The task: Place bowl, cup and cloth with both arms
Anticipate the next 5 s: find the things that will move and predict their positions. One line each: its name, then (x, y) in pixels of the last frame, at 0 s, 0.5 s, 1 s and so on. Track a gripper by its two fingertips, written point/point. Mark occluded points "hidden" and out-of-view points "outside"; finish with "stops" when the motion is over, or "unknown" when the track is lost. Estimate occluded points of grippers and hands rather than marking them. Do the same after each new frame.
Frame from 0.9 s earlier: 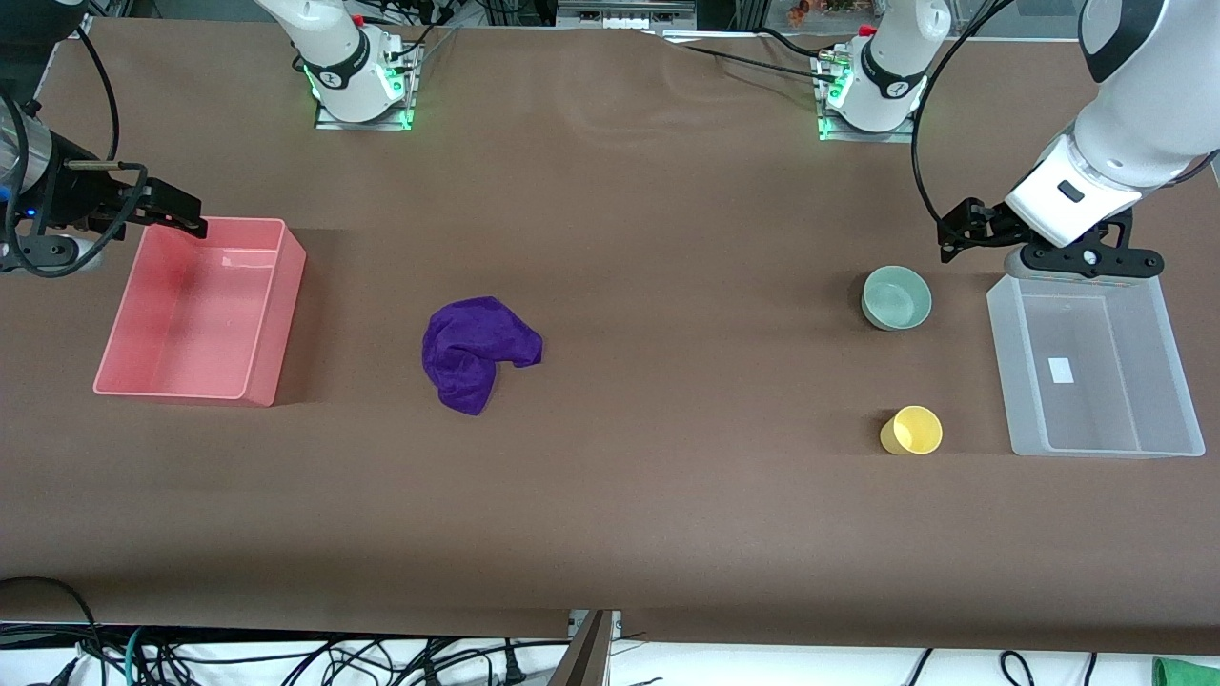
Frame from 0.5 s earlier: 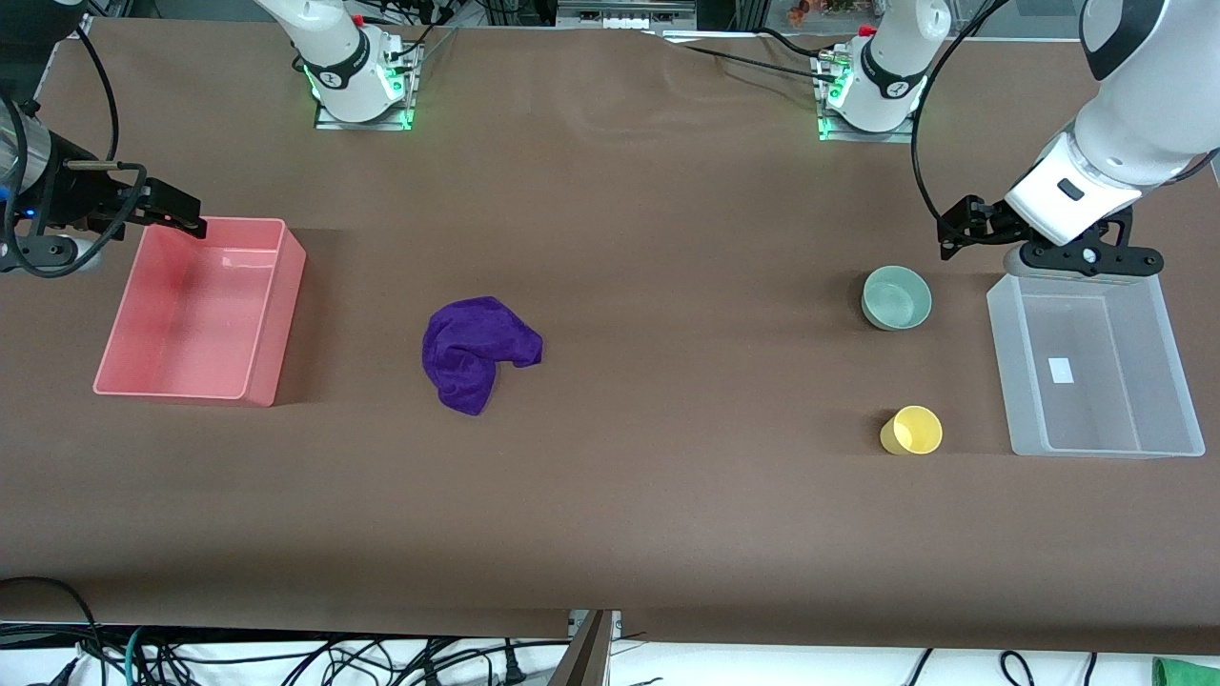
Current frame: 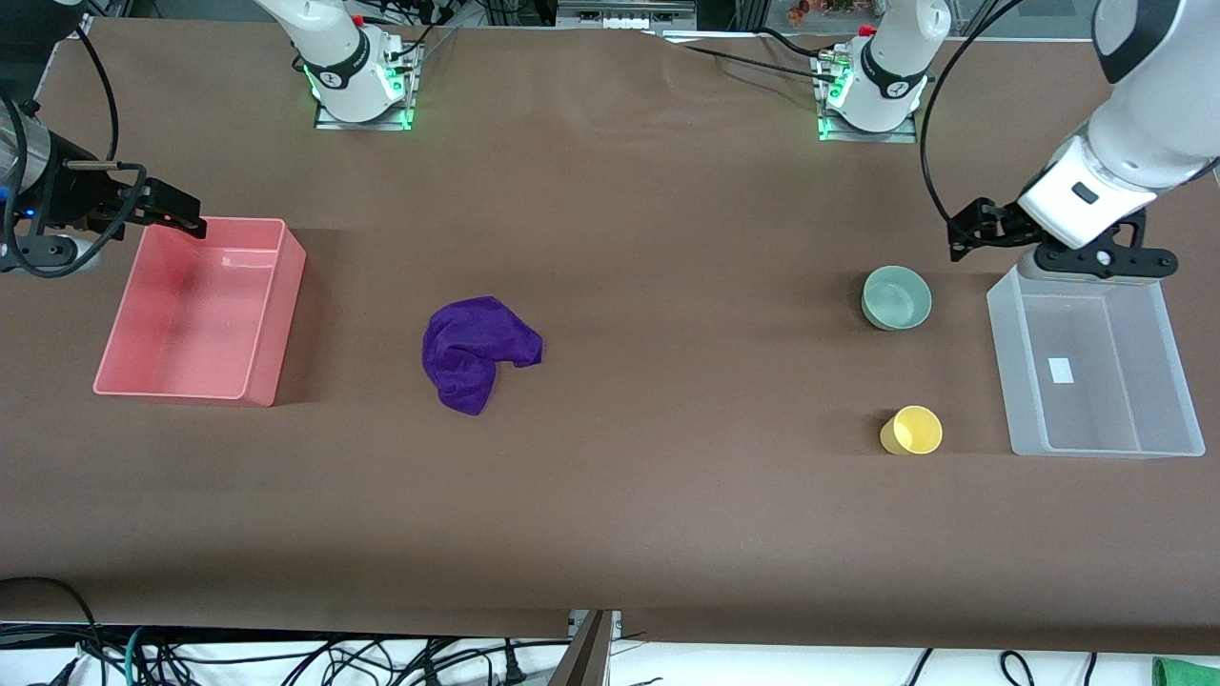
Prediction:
green bowl: (896, 297) (896, 297) (896, 297) (896, 297) (896, 297) (896, 297) (896, 297) (908, 297) (973, 291) (1062, 311) (1074, 337)
robot's left gripper: (955, 254)/(1028, 259) (965, 258)/(1037, 261) (956, 262)/(1027, 266) (966, 281)/(1035, 286) (958, 269)/(1008, 307) (933, 308)/(963, 354) (901, 306)/(923, 344) (902, 327)/(905, 333) (988, 321)/(989, 322) (1110, 344)/(1111, 346) (1086, 367)/(1091, 379)
robot's right gripper: (125, 233)/(200, 231) (124, 233)/(199, 231) (124, 233)/(199, 231) (125, 233)/(200, 231) (168, 259)/(237, 255) (330, 360)/(387, 348) (412, 373)/(462, 356) (427, 376)/(476, 358) (429, 364)/(475, 342) (431, 348)/(472, 322) (451, 341)/(463, 333)

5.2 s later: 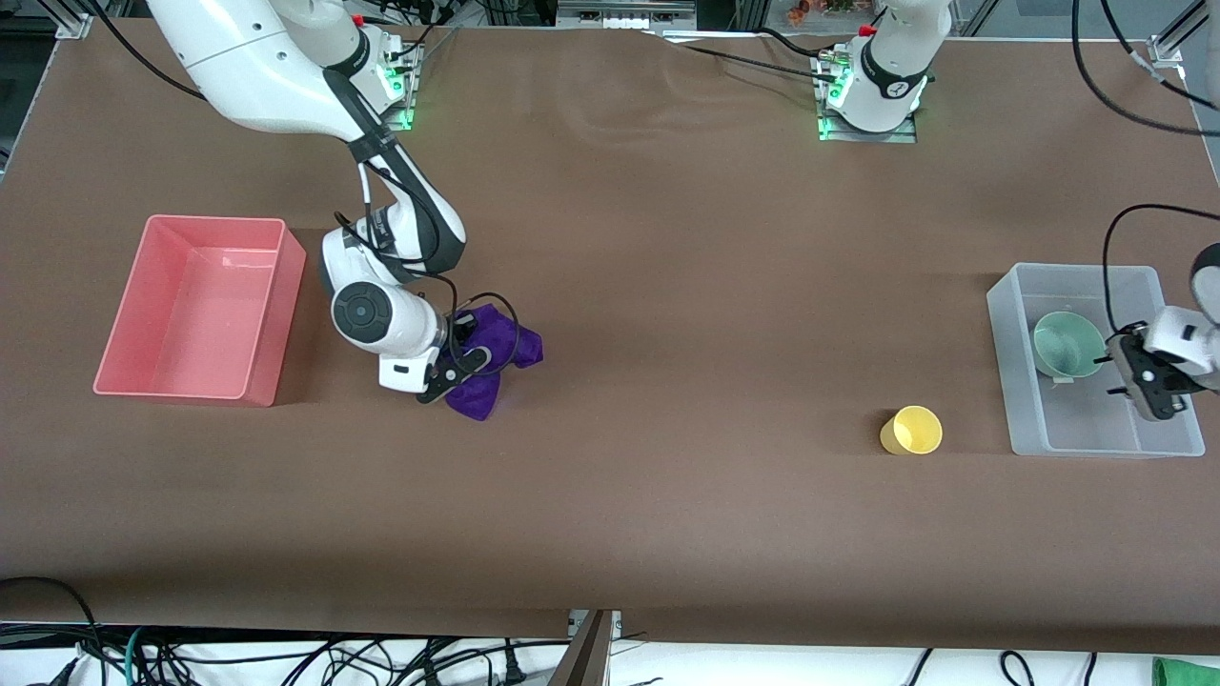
purple cloth: (488, 358) (422, 369) (293, 333) (184, 291) (198, 283) (223, 292) stops
yellow cup: (911, 431) (911, 431) (911, 431) (911, 431) (912, 430) (927, 421) (993, 372) (1063, 337) (1075, 336) stops
robot's left gripper: (1100, 363)/(1112, 389) (1087, 339)/(1133, 385) (961, 381)/(1012, 407) (919, 426)/(965, 444) (911, 437)/(942, 451) (942, 433)/(944, 434) (1061, 364)/(1063, 365) (1102, 345)/(1103, 347) (1103, 346)/(1126, 379) (1066, 306)/(1117, 352) (1005, 284)/(1075, 311)
robot's right gripper: (456, 345)/(457, 344) (393, 342)/(394, 341) (244, 295)/(246, 294) (150, 251)/(151, 251) (165, 247)/(167, 246) (146, 259)/(179, 252) (117, 285)/(179, 267) (140, 287)/(213, 269) (64, 289)/(152, 271) (80, 261)/(163, 251) (89, 260)/(171, 251)

